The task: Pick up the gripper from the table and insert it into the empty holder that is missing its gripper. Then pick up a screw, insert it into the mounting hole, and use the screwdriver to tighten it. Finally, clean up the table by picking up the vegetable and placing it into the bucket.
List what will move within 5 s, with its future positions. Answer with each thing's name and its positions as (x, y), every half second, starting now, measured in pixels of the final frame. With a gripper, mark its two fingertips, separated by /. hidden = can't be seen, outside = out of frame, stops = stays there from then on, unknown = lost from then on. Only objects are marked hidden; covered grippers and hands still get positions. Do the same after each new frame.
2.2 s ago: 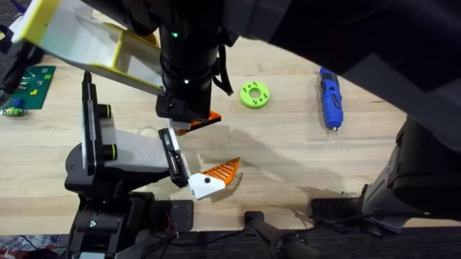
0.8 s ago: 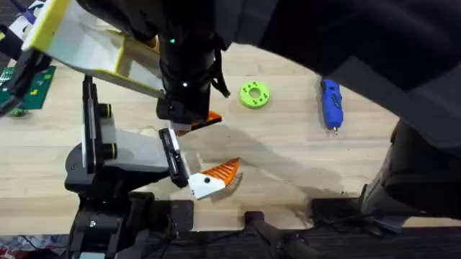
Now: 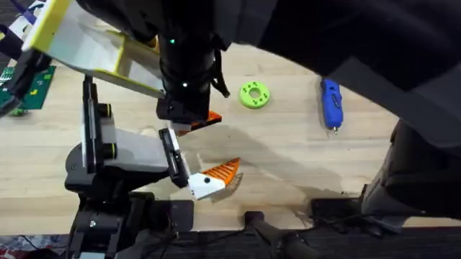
small black screw: hidden hidden hidden hidden hidden (185, 118) (185, 118) (185, 118) (185, 118) (188, 128) (190, 135)
left gripper: (222, 118)/(240, 158) (222, 118)/(240, 158) (222, 118)/(240, 158) (222, 118)/(240, 158) (222, 118)/(240, 158) (222, 118)/(240, 158) (222, 118)/(240, 158) (222, 118)/(240, 158) (222, 118)/(240, 158) (227, 126)/(234, 142) (230, 131)/(230, 132)
right gripper: (184, 118)/(184, 114) (184, 118)/(184, 114) (185, 132)/(187, 101) (190, 126)/(197, 84) (221, 123)/(230, 80) (259, 121)/(269, 79) (257, 119)/(267, 78) (256, 118)/(265, 76) (255, 117)/(264, 75) (249, 115)/(257, 73) (259, 96)/(275, 62)

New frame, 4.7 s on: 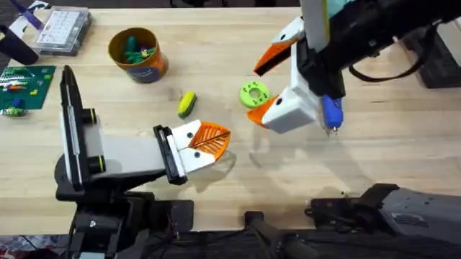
blue electric screwdriver: (331, 99) (331, 99) (331, 99) (331, 99) (331, 99) (331, 99) (331, 99) (333, 98) (328, 73) (322, 43) (317, 12)
right gripper: (247, 114)/(255, 72) (267, 84)/(288, 55) (313, 57)/(351, 47) (321, 60)/(361, 55) (319, 71)/(356, 68) (318, 82)/(352, 81) (312, 88)/(345, 87) (319, 91)/(343, 89) outside outside outside

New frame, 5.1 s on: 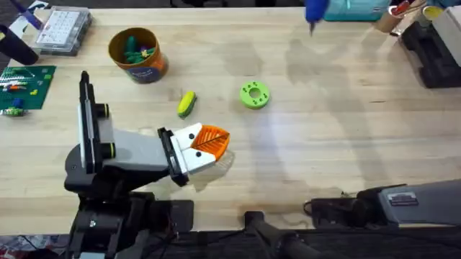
blue electric screwdriver: (316, 6) hidden hidden (214, 4) (181, 23) (166, 31) (161, 36) (161, 40) (159, 43) (157, 46) (154, 50)
right gripper: outside outside outside outside outside outside outside (124, 4)/(129, 0) (125, 9)/(129, 0) (123, 18)/(127, 0) (126, 33)/(129, 7)

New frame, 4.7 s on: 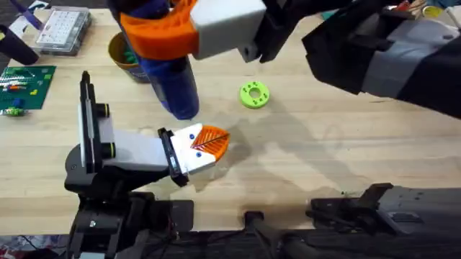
blue electric screwdriver: (156, 47) (154, 51) (152, 55) (151, 57) (150, 59) (152, 63) (152, 63) (153, 65) stops
right gripper: (122, 22)/(127, 0) (128, 41)/(130, 11) (135, 61)/(133, 23) (137, 71)/(135, 31) (139, 78)/(137, 37) (142, 80)/(140, 43) (143, 79)/(140, 43) (143, 81)/(140, 45) stops

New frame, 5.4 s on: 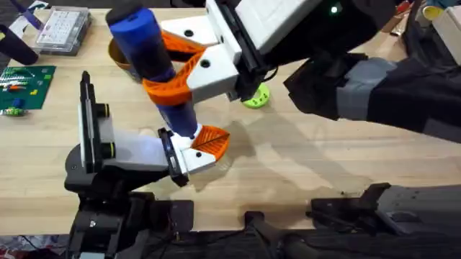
blue electric screwdriver: (153, 68) (156, 67) (156, 68) (156, 68) (156, 69) (156, 70) (156, 70) (156, 55) (177, 43) (211, 34) (260, 31)
right gripper: (143, 83)/(140, 49) (145, 81)/(143, 47) (145, 81)/(143, 48) (145, 82)/(143, 49) (145, 82)/(143, 49) (145, 83)/(143, 50) (145, 83)/(143, 50) (144, 69)/(142, 36) (139, 6)/(144, 0) (183, 7)/(194, 3) (238, 27)/(252, 12)

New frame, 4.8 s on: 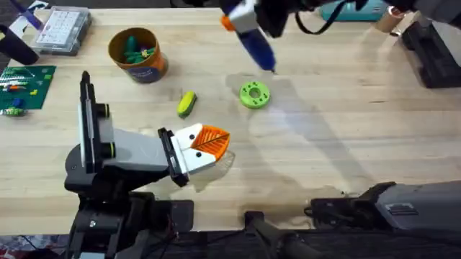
blue electric screwdriver: (249, 34) (277, 27) (293, 52) (302, 69) stops
small black screw: (192, 136) (192, 136) (192, 136) (190, 132) (186, 121) (179, 112) (154, 97) (130, 78) hidden hidden hidden
left gripper: (229, 133)/(230, 135) (229, 133)/(230, 135) (229, 133)/(230, 135) (227, 130)/(232, 139) (222, 121)/(237, 149) (217, 109)/(238, 146) (192, 96)/(224, 121) (168, 84)/(207, 104) (162, 80)/(181, 100) (160, 76)/(169, 98) (169, 80)/(184, 101)
right gripper: (224, 24)/(240, 11) (259, 33)/(269, 14) (278, 57)/(287, 42) (288, 77)/(297, 60) (283, 81)/(297, 53) (282, 54)/(301, 22) (302, 11)/(319, 5) (293, 30)/(314, 7) (297, 56)/(316, 34) (301, 73)/(318, 52) (302, 75)/(319, 55)

